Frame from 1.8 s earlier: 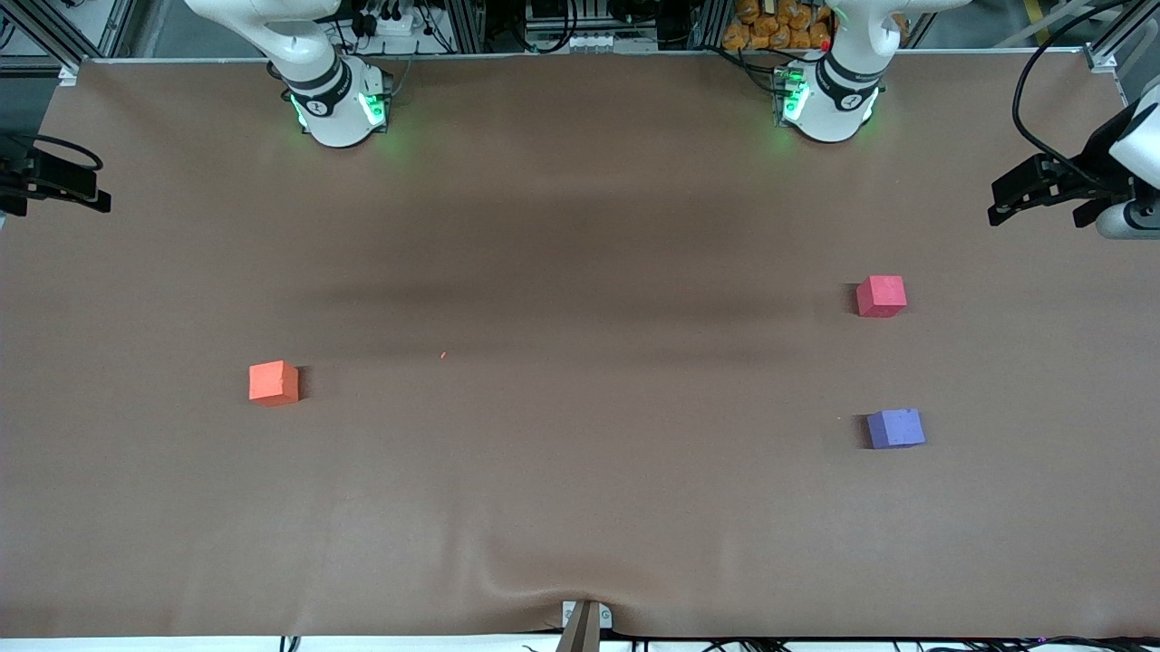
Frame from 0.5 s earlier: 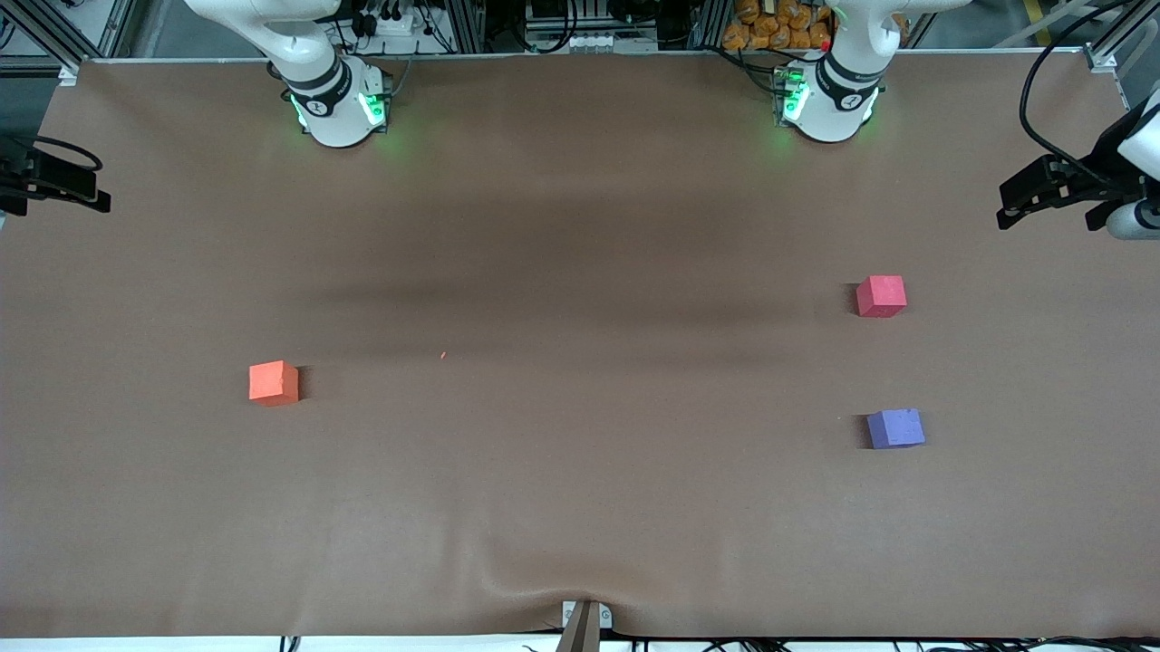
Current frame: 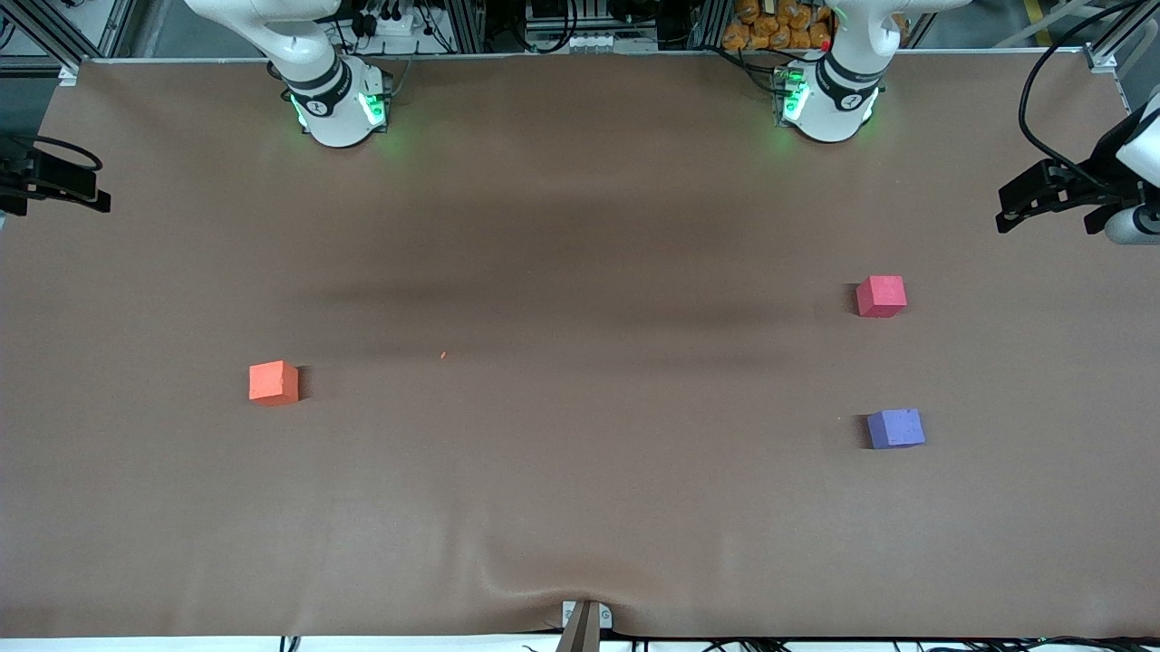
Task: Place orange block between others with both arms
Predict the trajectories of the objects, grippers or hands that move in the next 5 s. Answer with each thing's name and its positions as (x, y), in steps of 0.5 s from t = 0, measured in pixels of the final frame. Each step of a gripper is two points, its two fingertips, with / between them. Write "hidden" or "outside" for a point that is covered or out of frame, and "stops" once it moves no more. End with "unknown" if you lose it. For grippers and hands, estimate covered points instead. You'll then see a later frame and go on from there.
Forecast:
orange block: (274, 382) (274, 382) (274, 382) (274, 382) (274, 382) (274, 382) (274, 382) (274, 383) (276, 392) (330, 401) (453, 374)
robot's right gripper: (30, 208)/(107, 204) (30, 208)/(107, 204) (38, 215)/(113, 212) (136, 332)/(198, 328) (193, 385)/(244, 376) (219, 395)/(267, 386) (231, 396)/(278, 386) (247, 391)/(291, 382) (259, 393)/(285, 385) (296, 420)/(322, 412) (441, 379)/(466, 374)

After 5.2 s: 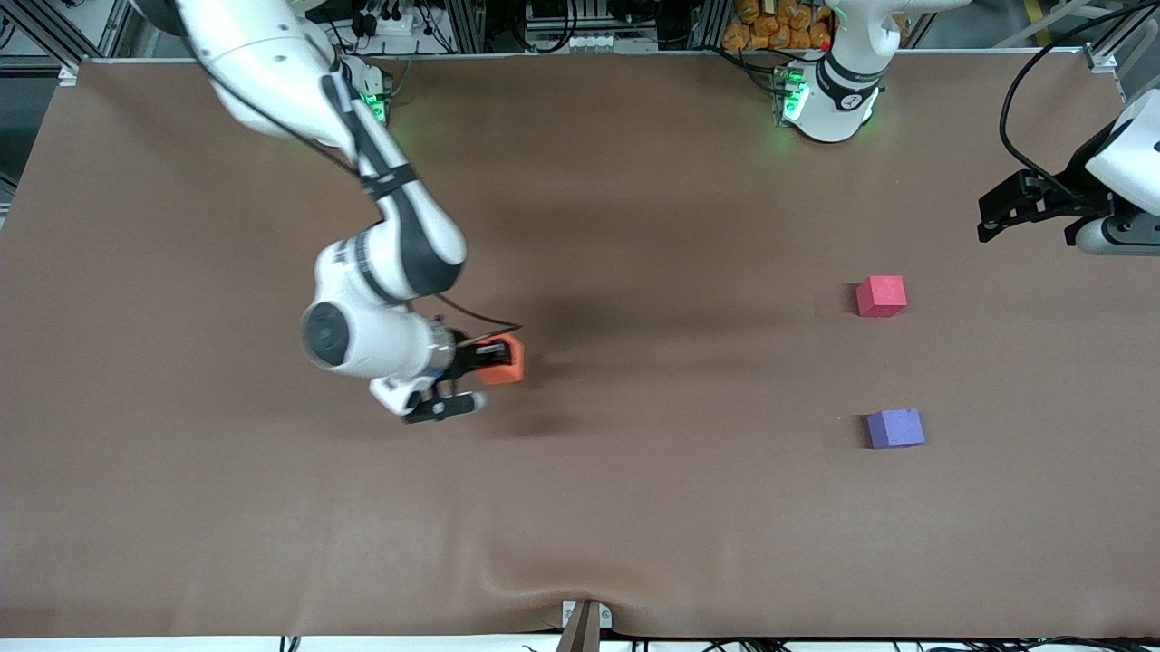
orange block: (500, 359) (590, 326) (617, 315) (626, 319) (630, 321) (631, 321) (631, 321) (631, 321) (631, 321) (726, 346) (860, 361)
robot's left gripper: (984, 236)/(1064, 238) (981, 239)/(1060, 241) (965, 252)/(1042, 255) (897, 269)/(968, 277) (838, 290)/(901, 303) (719, 287)/(777, 298) (626, 294)/(676, 303) (608, 307)/(655, 314) (614, 309)/(642, 314) (701, 339)/(730, 338) (845, 350)/(876, 350)
robot's right gripper: (483, 365)/(508, 360) (578, 328)/(603, 328) (606, 313)/(631, 311) (612, 315)/(641, 313) (595, 326)/(642, 324) (431, 309)/(486, 312) (170, 251)/(233, 254) (64, 237)/(134, 235) (54, 229)/(128, 227) stops

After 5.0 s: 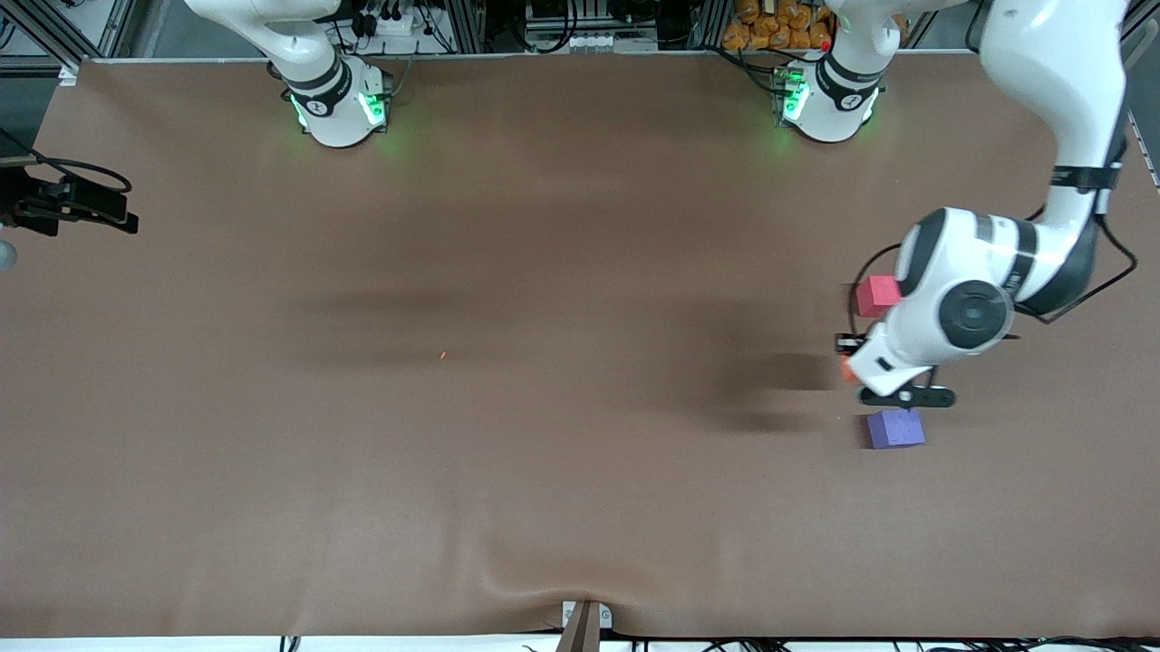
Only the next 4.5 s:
robot's left gripper: (850, 351)/(881, 351) (888, 355)/(916, 356) (877, 358)/(904, 359) (871, 358)/(908, 360) (885, 371)/(937, 373) (934, 367)/(999, 368) (978, 344)/(1053, 344) (999, 294)/(1081, 293) (996, 266)/(1073, 261) (984, 250)/(1062, 247)
robot's right gripper: (61, 228)/(134, 226) (76, 230)/(150, 225) stops

